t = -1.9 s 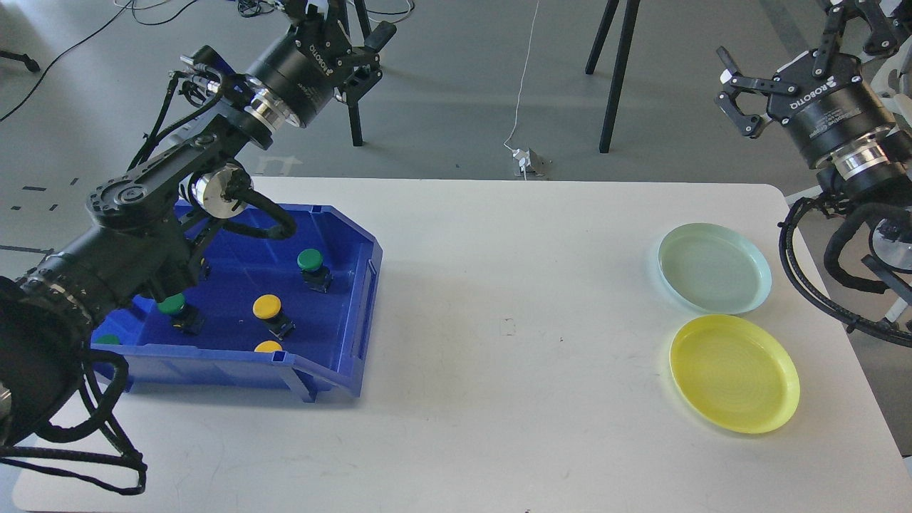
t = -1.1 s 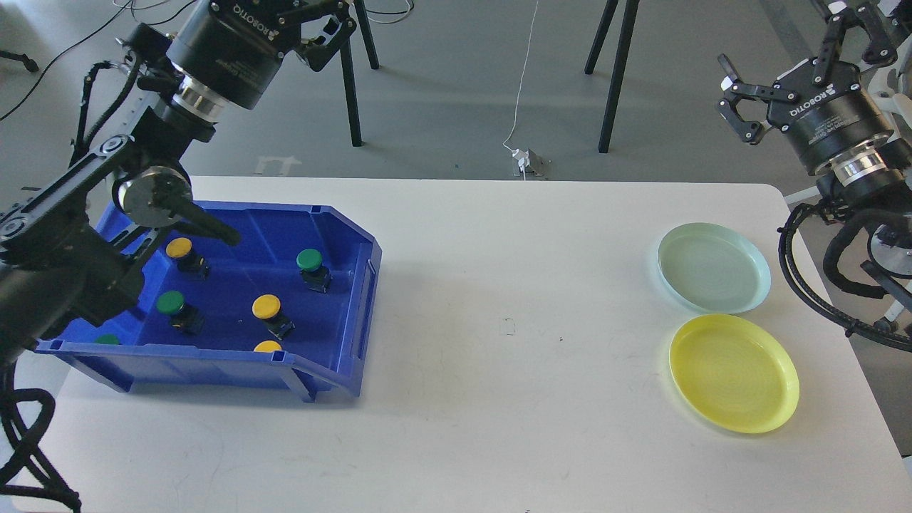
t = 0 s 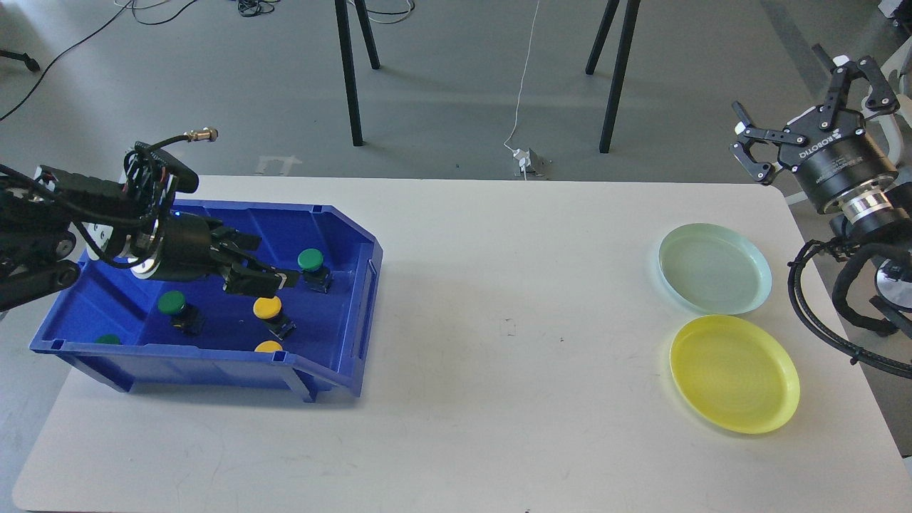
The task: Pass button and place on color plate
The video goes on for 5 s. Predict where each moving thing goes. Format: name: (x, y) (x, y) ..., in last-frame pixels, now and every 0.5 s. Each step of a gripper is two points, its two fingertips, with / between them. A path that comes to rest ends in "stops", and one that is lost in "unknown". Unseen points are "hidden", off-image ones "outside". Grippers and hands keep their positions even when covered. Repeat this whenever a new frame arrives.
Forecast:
yellow push button: (272, 315) (272, 315) (274, 315) (275, 315) (274, 313) (258, 244) (405, 160) (535, 139) stops
robot's left gripper: (288, 275)/(250, 245) (285, 306)/(247, 279) (281, 315)/(243, 290) (280, 315)/(254, 297) (270, 308)/(268, 307) (254, 246)/(253, 245) (391, 149)/(389, 151) (524, 129)/(522, 133) stops
robot's right gripper: (814, 47)/(739, 100) (819, 60)/(745, 112) (817, 68)/(744, 118) (818, 75)/(746, 125) (820, 79)/(748, 128) (859, 75)/(782, 121) (860, 63)/(783, 119) (689, 134)/(641, 194) (602, 126)/(559, 185) (576, 113)/(532, 173) (564, 110)/(527, 159)

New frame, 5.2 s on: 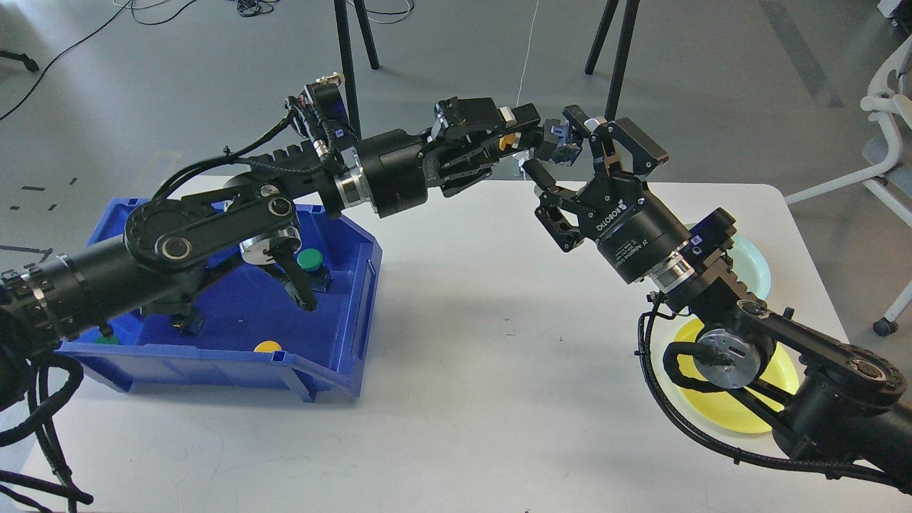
yellow push button: (542, 141) (542, 139) (543, 138) (542, 137) (661, 228) (790, 326) (777, 357) (754, 377) (734, 399) stops
robot's left gripper: (529, 133)/(527, 138) (529, 132)/(527, 137) (530, 132)/(528, 137) (527, 113)/(514, 157) (521, 96)/(512, 148) (521, 98)/(511, 150) (521, 99)/(511, 150) (519, 97)/(510, 149) (385, 12)/(382, 68) (223, 239)/(178, 224) (177, 291)/(126, 278)
robot's right gripper: (564, 109)/(527, 157) (557, 108)/(523, 153) (556, 111)/(541, 130) (546, 118)/(545, 120) (616, 147)/(615, 148) (802, 314)/(800, 316) (806, 350)/(786, 376) (809, 345)/(778, 383) (824, 258)/(772, 298) (845, 179)/(769, 216) (842, 193)/(767, 230)

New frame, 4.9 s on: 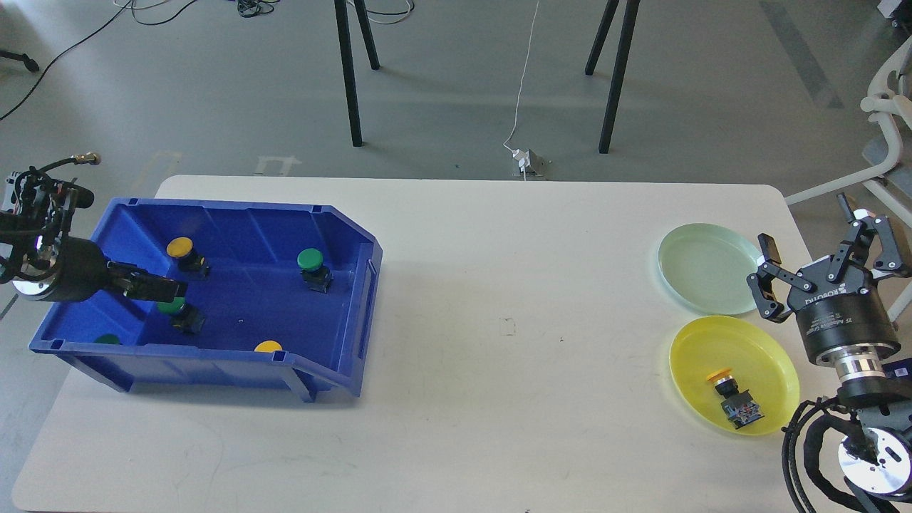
green push button: (180, 312) (180, 312) (181, 312) (187, 312) (230, 261) (286, 197) (443, 130) (506, 157) stops
robot's left gripper: (176, 290)/(126, 277) (189, 303)/(140, 290) (193, 316)/(148, 305) (193, 312)/(167, 305) (182, 308)/(181, 307) (227, 224)/(226, 224) (422, 122)/(422, 124) (486, 154)/(486, 155) stops
robot's right gripper: (842, 193)/(767, 230) (843, 193)/(768, 230) (843, 197)/(768, 234) (843, 203)/(769, 239) (843, 206)/(769, 243) (843, 207)/(770, 243) (817, 166)/(746, 209) (640, 141)/(596, 194) (564, 119)/(529, 174) (524, 137)/(500, 183) (515, 129)/(499, 161)

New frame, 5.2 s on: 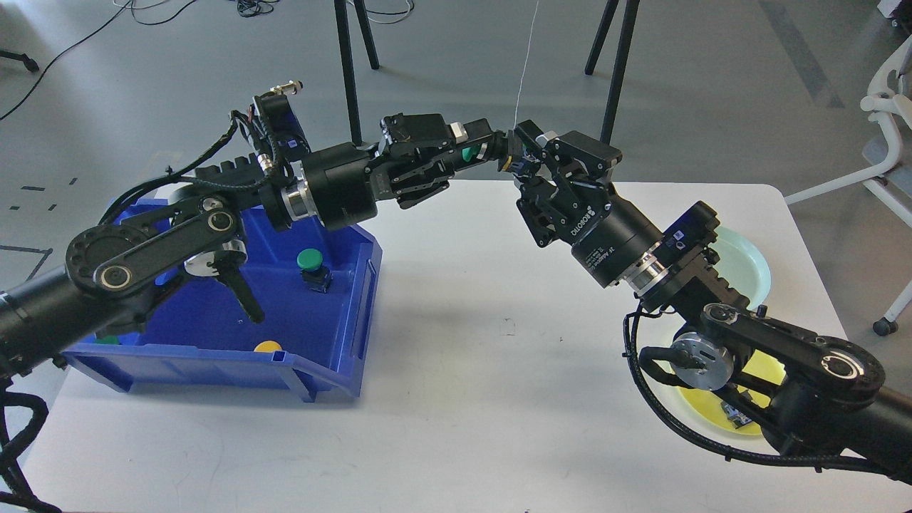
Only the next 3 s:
green push button: (504, 152) (538, 151) (611, 171) (770, 256) (781, 250) (757, 265) (750, 279)
robot's left gripper: (485, 148)/(484, 150) (486, 136)/(481, 167) (488, 133)/(481, 171) (488, 133)/(481, 170) (488, 132)/(482, 170) (488, 132)/(481, 171) (460, 99)/(462, 148)
robot's right gripper: (514, 130)/(504, 150) (514, 135)/(513, 138) (652, 140)/(651, 141) (786, 258)/(784, 259) (799, 246)/(778, 255) (788, 252)/(752, 267) (759, 174)/(705, 213)

